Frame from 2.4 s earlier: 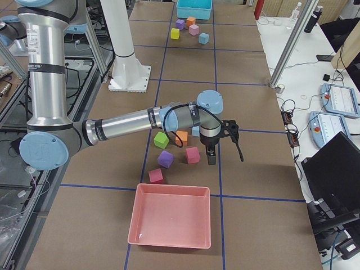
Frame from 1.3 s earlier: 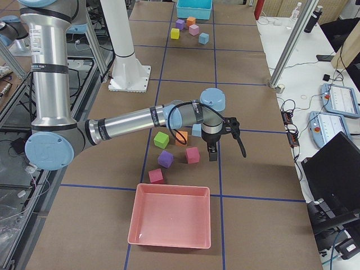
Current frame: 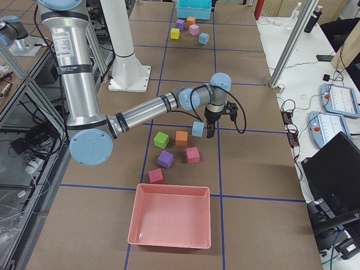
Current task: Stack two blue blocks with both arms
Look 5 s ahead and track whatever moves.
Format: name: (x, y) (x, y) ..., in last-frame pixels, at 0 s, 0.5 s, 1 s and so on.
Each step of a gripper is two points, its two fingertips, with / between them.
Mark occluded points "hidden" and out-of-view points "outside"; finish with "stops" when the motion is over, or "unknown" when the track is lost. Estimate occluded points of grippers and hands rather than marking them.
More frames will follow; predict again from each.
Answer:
robot's left gripper: (213, 5)/(212, 10) (214, 11)/(214, 16) (216, 19)/(215, 24) (216, 24)/(215, 29) (216, 24)/(214, 29) (215, 24)/(214, 29) (214, 25)/(213, 30) (213, 27)/(211, 32) stops
robot's right gripper: (208, 123)/(209, 137) (206, 116)/(204, 129) (204, 112)/(202, 124) (202, 114)/(200, 126) (200, 117)/(199, 128) (201, 120)/(200, 132) (201, 121)/(200, 133) (200, 122)/(198, 134) (198, 121)/(197, 132) (198, 123)/(197, 132) (199, 121)/(198, 129)

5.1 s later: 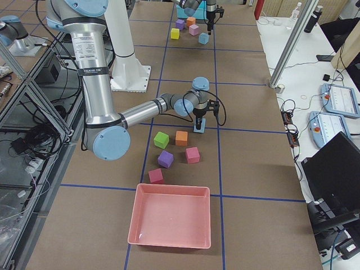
light blue block: (199, 125) (200, 113) (200, 102) (199, 91) (198, 79) stops
robot's left gripper: (211, 28)/(209, 33) (211, 30)/(208, 36) (208, 32)/(205, 37) (208, 32)/(204, 37) (207, 33)/(203, 39) (206, 36)/(203, 40) (204, 37)/(201, 40) (204, 37)/(203, 40) (205, 36)/(204, 39) (207, 36)/(207, 39) (207, 37)/(207, 41)
robot's right gripper: (199, 121)/(199, 128) (200, 110)/(199, 117) (198, 94)/(197, 101) (197, 83)/(196, 89) (198, 76)/(196, 82) (198, 74)/(196, 80) (198, 73)/(196, 78) (196, 75)/(196, 81) (196, 75)/(196, 80) (198, 70)/(197, 79) (203, 73)/(202, 82)

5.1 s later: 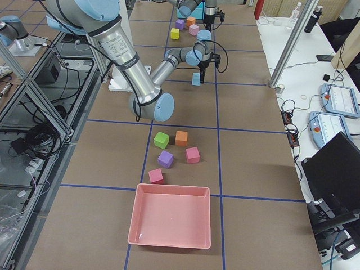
light blue block: hidden hidden (205, 53) (202, 60) (201, 66) hidden hidden hidden hidden hidden (199, 71)
robot's left gripper: (207, 38)/(207, 41) (207, 44)/(207, 49) (208, 53)/(208, 57) (204, 60)/(204, 65) (202, 65)/(202, 70) (202, 66)/(202, 71) (201, 68)/(201, 73) (201, 68)/(200, 74) (201, 65)/(201, 73) (209, 56)/(208, 64) (219, 38)/(218, 44)
robot's right gripper: (204, 74)/(203, 84) (209, 87)/(210, 97) (212, 93)/(212, 104) (211, 94)/(212, 105) (211, 94)/(212, 105) (211, 94)/(212, 105) (211, 94)/(212, 104) (211, 94)/(211, 104) (211, 93)/(212, 104) (216, 93)/(216, 105) (222, 107)/(225, 119)

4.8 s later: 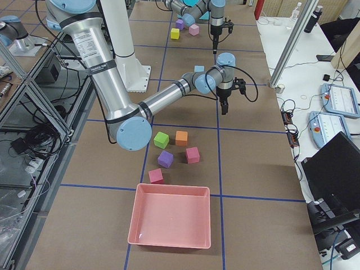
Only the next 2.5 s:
robot's left gripper: (216, 46)/(215, 53) (225, 22)/(221, 28) outside/(223, 2) outside outside outside
robot's right gripper: (221, 101)/(223, 113) (220, 110)/(223, 123) (218, 118)/(219, 132) (209, 137)/(210, 153) (199, 150)/(199, 167) (195, 154)/(195, 171)

